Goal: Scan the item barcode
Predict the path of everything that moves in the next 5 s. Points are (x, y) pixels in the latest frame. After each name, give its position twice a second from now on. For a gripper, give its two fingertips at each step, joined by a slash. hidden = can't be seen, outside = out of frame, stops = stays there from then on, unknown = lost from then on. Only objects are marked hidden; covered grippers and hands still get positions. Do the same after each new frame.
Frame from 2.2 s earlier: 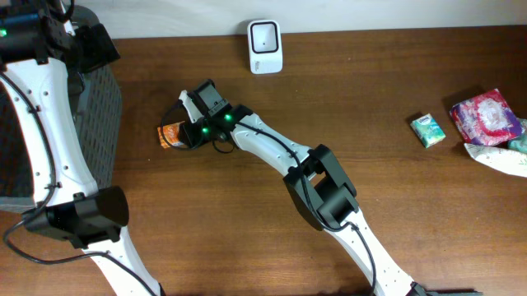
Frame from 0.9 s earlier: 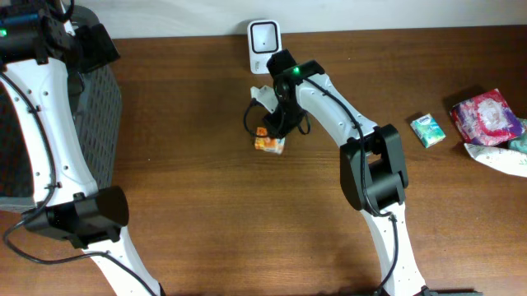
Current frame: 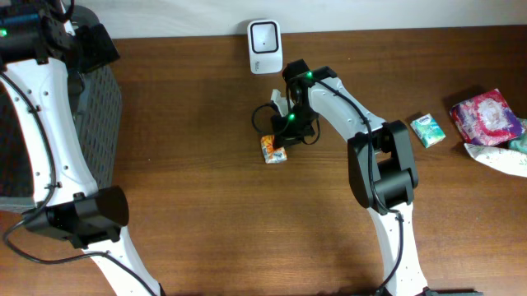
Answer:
small orange packet: (273, 149) (288, 79) (287, 63) hidden hidden hidden (457, 129) (457, 129) hidden (457, 129) (457, 129)
robot's right gripper: (276, 149)/(276, 149) (291, 75)/(291, 75) (290, 62)/(290, 62) (288, 26)/(288, 26) (274, 20)/(274, 20) (459, 83)/(459, 83) (460, 111)/(471, 116) (400, 84)/(450, 92) (396, 162)/(448, 169) (383, 161)/(431, 167) (373, 179)/(417, 176)

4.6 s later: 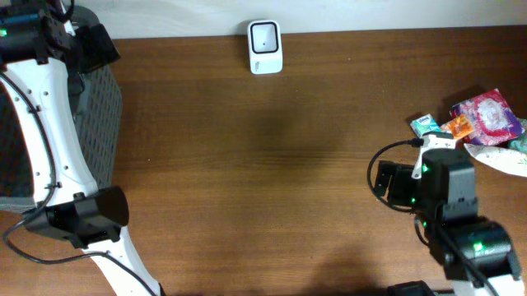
robot's left gripper: (64, 74)/(108, 52) (64, 74)/(108, 52) (64, 74)/(108, 52) (64, 74)/(108, 53) (64, 74)/(108, 53) (88, 39)/(132, 19) (162, 75)/(211, 83) (149, 160)/(197, 167) (157, 171)/(203, 180) (135, 188)/(180, 188) (119, 194)/(163, 186)
robot's right gripper: (381, 165)/(427, 170) (375, 181)/(418, 179) (373, 178)/(416, 175) stops

